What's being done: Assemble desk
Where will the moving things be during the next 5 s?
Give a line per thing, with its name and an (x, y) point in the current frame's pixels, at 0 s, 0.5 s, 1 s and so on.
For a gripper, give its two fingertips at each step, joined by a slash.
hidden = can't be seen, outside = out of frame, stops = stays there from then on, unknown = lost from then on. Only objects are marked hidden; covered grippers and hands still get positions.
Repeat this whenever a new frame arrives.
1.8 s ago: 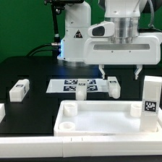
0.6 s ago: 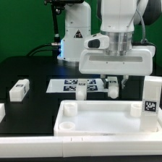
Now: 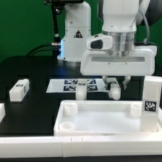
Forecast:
white square desk leg: (114, 88) (112, 88) (104, 87) (112, 86) (115, 86) (121, 87) (128, 89) (124, 89) (122, 89) (122, 88) (122, 90)
gripper: (110, 90)/(120, 90) (109, 90)/(119, 90) (103, 89)/(112, 88) (119, 86)/(127, 85) (131, 85)/(136, 83) (129, 86)/(130, 84) (142, 85)/(136, 83) (140, 85)/(131, 83) (133, 86)/(124, 83) (134, 85)/(125, 82) (137, 86)/(121, 80)

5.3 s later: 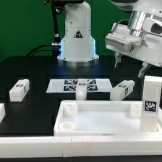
gripper: (138, 76)/(120, 69) (135, 79)/(123, 71) (127, 77)/(129, 73) (118, 77)/(132, 76) (103, 82)/(126, 83) (106, 80)/(130, 85) (106, 80)/(129, 85) (104, 81)/(125, 84) (106, 81)/(126, 86) (110, 86)/(128, 92) (112, 87)/(124, 91)

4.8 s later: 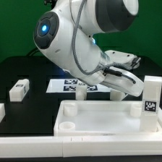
white square desk leg: (122, 90) (122, 90) (122, 90) (122, 90) (122, 90) (122, 90) (122, 90) (122, 90) (123, 90) (122, 82) (115, 79)
gripper: (110, 86)/(127, 92) (116, 88)/(118, 89) (108, 76)/(108, 76) (102, 76)/(114, 78) (98, 83)/(115, 88) (106, 89)/(125, 93) (109, 90)/(128, 94) (111, 89)/(129, 94) (113, 90)/(125, 93) (113, 83)/(122, 84) (108, 75)/(117, 76)

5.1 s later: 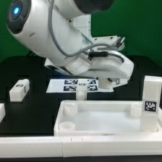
white square desk leg: (113, 80) (105, 71) (94, 61) (79, 66) (72, 77) (69, 85) (66, 93) (66, 99) (65, 101) (63, 101) (63, 101)
gripper: (104, 78)/(113, 78) (91, 59)/(101, 58) (77, 45)/(89, 43) (71, 51)/(84, 48) (63, 54)/(77, 54) (56, 60)/(72, 60) (59, 72)/(74, 72) (58, 79)/(73, 80) (58, 81)/(73, 81) (45, 70)/(79, 70) (47, 78)/(81, 77)

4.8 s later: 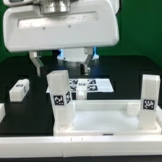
white square desk leg: (62, 101) (65, 102) (69, 102) (73, 103) (69, 103) (66, 103) (66, 103) (68, 103) (70, 104) stops
white desk top: (108, 117) (109, 118) (110, 118) (111, 118) stops
white square desk leg: (149, 103) (151, 103) (152, 102) (153, 102) stops
gripper: (45, 75)/(80, 74) (52, 83)/(86, 82) (62, 83)/(76, 83) (73, 83)/(76, 87) (69, 81)/(78, 87) (57, 83)/(85, 83) (54, 86)/(82, 84) (61, 85)/(73, 86) (68, 85)/(70, 88) (59, 85)/(81, 88) (53, 86)/(87, 85)

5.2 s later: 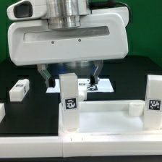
gripper: (54, 86)/(89, 84) (63, 85)/(77, 86) (72, 85)/(76, 89) (67, 84)/(78, 90) (58, 85)/(86, 88) (55, 89)/(86, 88) (61, 88)/(74, 89) (67, 87)/(70, 91) (62, 87)/(78, 91) (53, 89)/(86, 89) (52, 91)/(88, 88)

